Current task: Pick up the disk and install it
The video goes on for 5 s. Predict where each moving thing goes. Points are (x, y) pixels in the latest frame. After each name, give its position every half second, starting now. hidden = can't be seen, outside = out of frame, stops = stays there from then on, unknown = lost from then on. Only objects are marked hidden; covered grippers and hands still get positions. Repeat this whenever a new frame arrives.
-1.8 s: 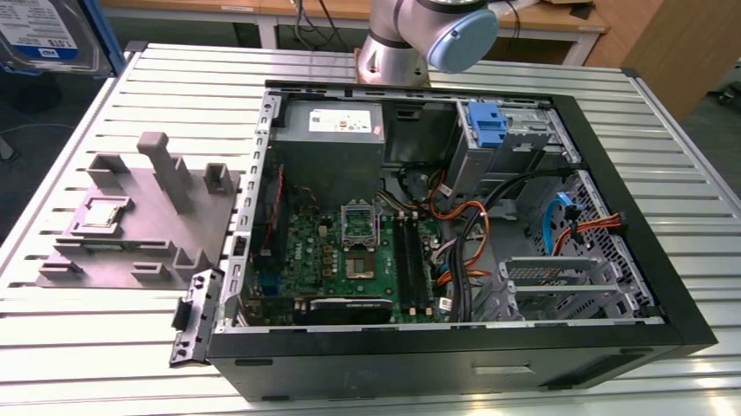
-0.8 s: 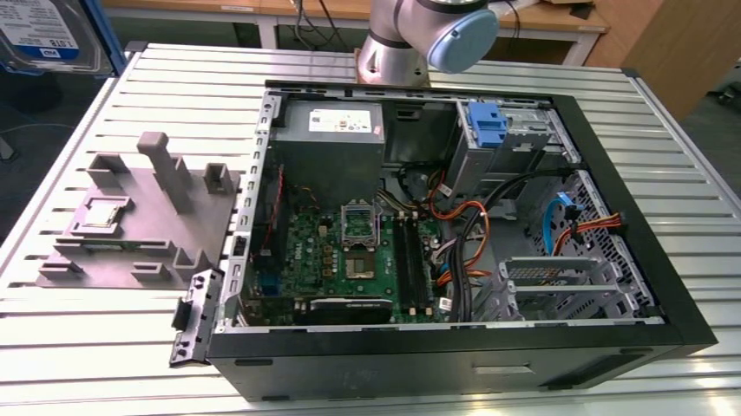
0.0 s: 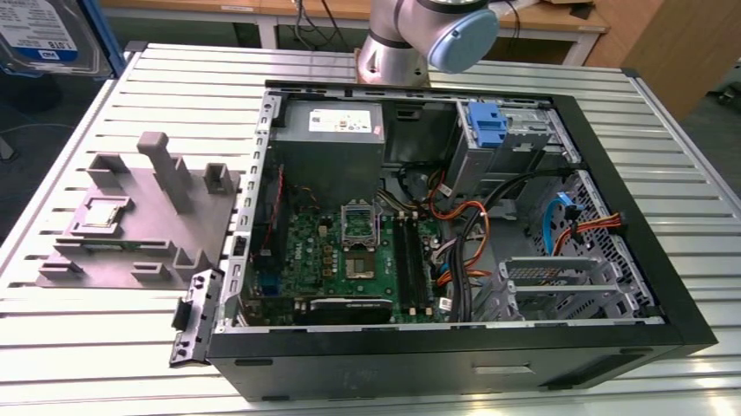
hard disk in blue caddy: (51, 32) (53, 32) (55, 32) (57, 32) (60, 32) (62, 32) (63, 32) (65, 32) (67, 32) (71, 32) (75, 32)

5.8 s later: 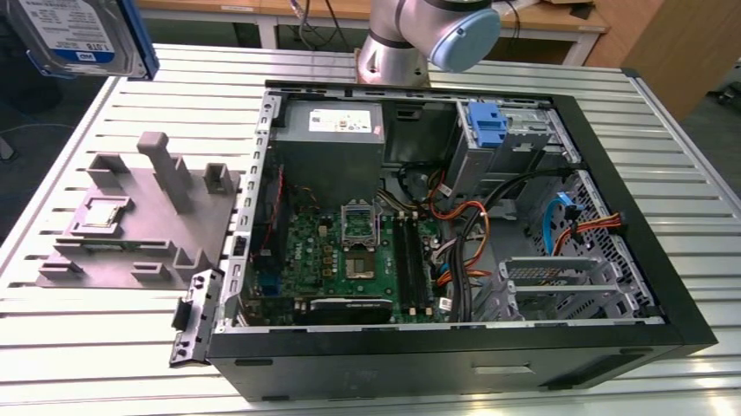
hard disk in blue caddy: (81, 32) (82, 32) (84, 32) (85, 32) (87, 32) (88, 32) (90, 32) (92, 32) stops

